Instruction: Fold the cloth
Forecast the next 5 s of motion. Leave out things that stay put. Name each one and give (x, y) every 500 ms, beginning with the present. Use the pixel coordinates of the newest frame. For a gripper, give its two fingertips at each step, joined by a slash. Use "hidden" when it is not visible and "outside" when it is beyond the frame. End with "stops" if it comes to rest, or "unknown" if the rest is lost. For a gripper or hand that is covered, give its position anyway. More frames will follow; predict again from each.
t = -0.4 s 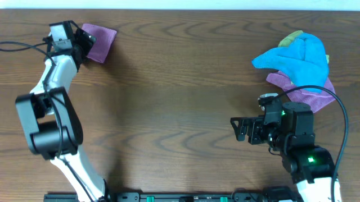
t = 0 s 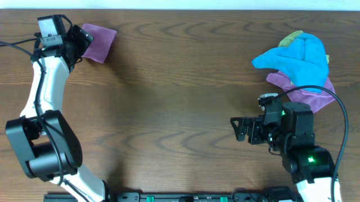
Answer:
robot's left gripper: (75, 63)/(88, 43) (75, 59)/(88, 40) (64, 74)/(83, 57) (46, 91)/(74, 77) (59, 105)/(87, 95) (77, 124)/(105, 119) (86, 134)/(114, 130) (86, 144)/(112, 139) (88, 151)/(114, 146) stops

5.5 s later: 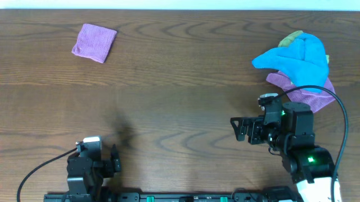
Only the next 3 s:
robot's right gripper: (228, 119)/(256, 116) (240, 125)/(270, 123) (246, 136)/(276, 134) (252, 138)/(282, 138) stops

